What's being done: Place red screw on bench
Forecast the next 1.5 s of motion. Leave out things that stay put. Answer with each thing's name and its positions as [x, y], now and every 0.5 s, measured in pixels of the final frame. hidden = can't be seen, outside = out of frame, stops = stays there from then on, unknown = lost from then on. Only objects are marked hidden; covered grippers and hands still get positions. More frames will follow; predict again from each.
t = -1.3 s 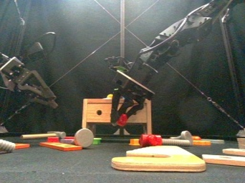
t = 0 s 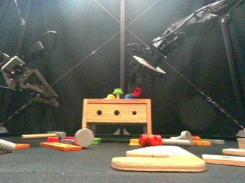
blue screw: [128, 97] [126, 97] [123, 97] [123, 97]

